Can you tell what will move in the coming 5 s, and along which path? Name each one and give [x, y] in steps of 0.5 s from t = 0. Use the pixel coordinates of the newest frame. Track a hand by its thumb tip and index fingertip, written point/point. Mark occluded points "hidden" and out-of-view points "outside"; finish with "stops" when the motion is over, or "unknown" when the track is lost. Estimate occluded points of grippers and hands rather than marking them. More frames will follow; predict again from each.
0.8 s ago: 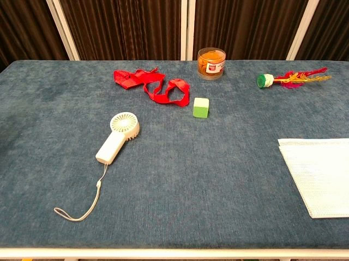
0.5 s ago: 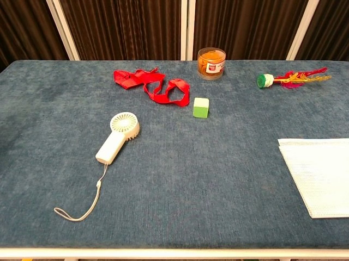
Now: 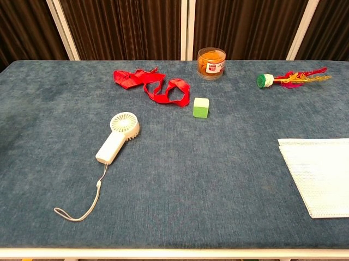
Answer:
left robot hand: outside outside [9, 128]/[17, 86] [50, 166]/[85, 126] [74, 160]/[106, 129] [84, 158]/[113, 131] [86, 158]/[115, 132] [88, 159]/[116, 133] [88, 161]/[116, 135] [89, 163]/[117, 137] [73, 142]/[101, 113]

